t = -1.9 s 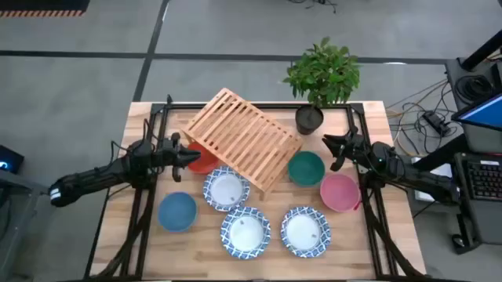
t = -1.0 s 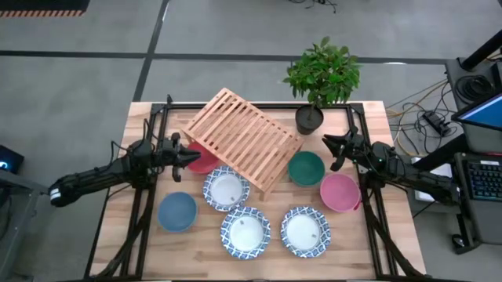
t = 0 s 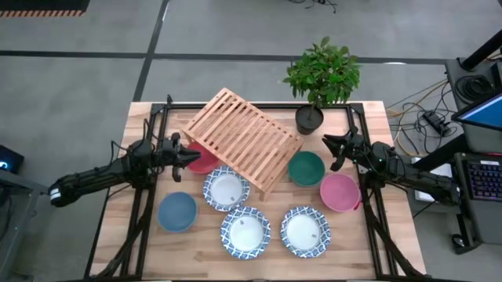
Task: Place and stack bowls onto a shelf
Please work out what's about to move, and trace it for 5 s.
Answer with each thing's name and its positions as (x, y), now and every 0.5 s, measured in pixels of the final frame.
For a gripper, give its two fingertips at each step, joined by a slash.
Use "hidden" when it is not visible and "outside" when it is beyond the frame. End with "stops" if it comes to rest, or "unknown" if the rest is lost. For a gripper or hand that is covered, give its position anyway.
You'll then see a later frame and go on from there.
robot's left gripper: (201, 153)/(201, 155) (201, 153)/(201, 155) (201, 153)/(201, 155) (201, 154)/(201, 155) (185, 138)/(184, 140) (161, 162)/(160, 165) (175, 169)/(174, 172) (186, 168)/(185, 170) stops
robot's right gripper: (320, 139)/(322, 137) (320, 139)/(322, 137) (320, 141)/(320, 140) (320, 152)/(319, 151) (325, 152)/(324, 150) (305, 150)/(305, 147) (303, 179)/(303, 177) (299, 213)/(299, 210) (302, 236)/(303, 232) (304, 251)/(306, 242) (307, 265)/(310, 256)

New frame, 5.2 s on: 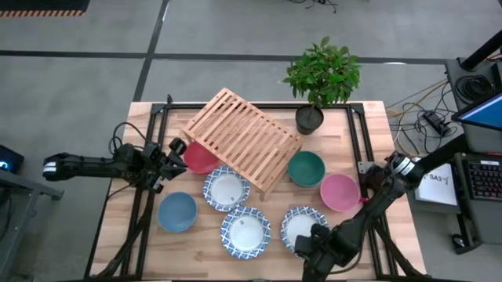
blue patterned white plate: (305, 232) (305, 232) (305, 233) (296, 228) (271, 208) (249, 148) (237, 118) (235, 119) (233, 121) (231, 124) (230, 125)
robot's left gripper: (188, 167)/(187, 169) (189, 167)/(188, 169) (193, 168)/(191, 171) (197, 166)/(196, 168) (198, 165)/(197, 167) (195, 162)/(194, 164) (188, 166)/(186, 168) stops
robot's right gripper: (305, 264)/(307, 254) (305, 258)/(307, 249) (306, 255)/(306, 254) (305, 256)/(305, 256) (284, 237)/(284, 237) (257, 166)/(257, 166) (246, 133)/(246, 133) (243, 136)/(243, 136) (237, 141)/(236, 137) (234, 146)/(233, 139) (250, 146)/(250, 145)

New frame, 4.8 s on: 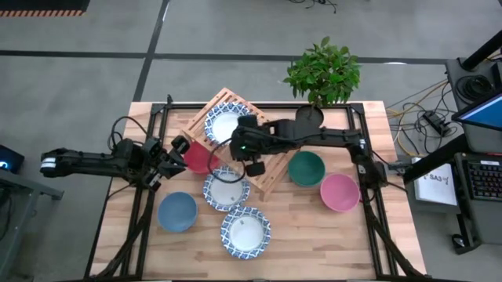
robot's left gripper: (188, 166)/(186, 168) (188, 166)/(187, 168) (189, 166)/(187, 169) (199, 173)/(197, 174) (214, 198)/(213, 199) (187, 166)/(188, 168) (193, 168)/(194, 172) (195, 167)/(197, 176) (199, 167)/(201, 175) (200, 169)/(201, 173) (200, 175)/(200, 175)
robot's right gripper: (242, 148)/(241, 142) (248, 141)/(248, 141) (252, 153)/(252, 153) (271, 198)/(271, 198) (287, 217)/(287, 217) stops

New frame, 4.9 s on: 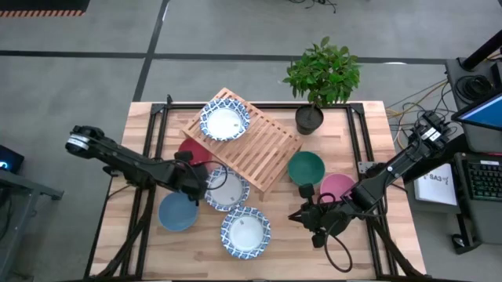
red bowl: (196, 154) (198, 165) (218, 187) (254, 170) (257, 148) (259, 140) (260, 142) (262, 144) (264, 146) stops
robot's left gripper: (200, 172)/(200, 172) (201, 186)/(201, 186) (217, 209)/(217, 209) (249, 193)/(249, 193) (256, 165)/(256, 165) (256, 161)/(256, 161) (258, 160)/(258, 162) (258, 160)/(257, 162) (258, 158)/(257, 167) (251, 156)/(251, 166) (246, 171)/(245, 182)
robot's right gripper: (289, 217)/(289, 217) (290, 219)/(290, 219) (306, 237)/(306, 237) (318, 242)/(318, 242) (322, 236)/(322, 236) (321, 236)/(321, 236) (321, 236)/(321, 236) (321, 236)/(321, 236) (321, 235)/(321, 235) (321, 235)/(321, 235) (315, 222)/(315, 222)

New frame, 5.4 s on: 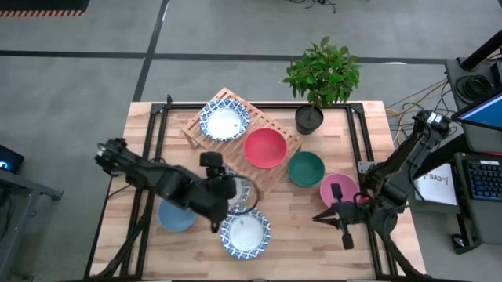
pink bowl: (340, 193) (340, 193) (340, 193) (340, 193) (340, 193) (340, 193) (340, 193) (340, 195) (306, 205) (278, 181) (272, 148)
robot's left gripper: (233, 175)/(234, 186) (221, 168)/(224, 178) (214, 164)/(219, 173) stops
robot's right gripper: (312, 219)/(312, 219) (316, 206)/(316, 206) (323, 195)/(323, 195) (326, 201)/(328, 199) (326, 198)/(331, 193) (323, 199)/(328, 194) (321, 200)/(325, 197) (325, 205)/(325, 205) (304, 224)/(304, 224) (278, 211)/(278, 211) (277, 167)/(277, 167)

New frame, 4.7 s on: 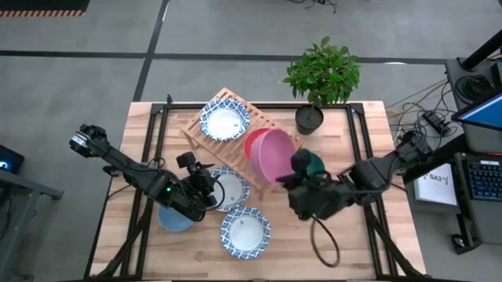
pink bowl: (274, 156) (271, 142) (271, 141) (269, 142) stops
robot's right gripper: (276, 180)/(276, 180) (275, 166)/(275, 166) (276, 163)/(276, 163) (274, 163)/(274, 160) (271, 163)/(270, 157) (270, 160)/(270, 153) (271, 159)/(272, 149) (251, 158)/(252, 151) (244, 142)/(244, 142) (246, 146)/(246, 146) (247, 148)/(247, 148)

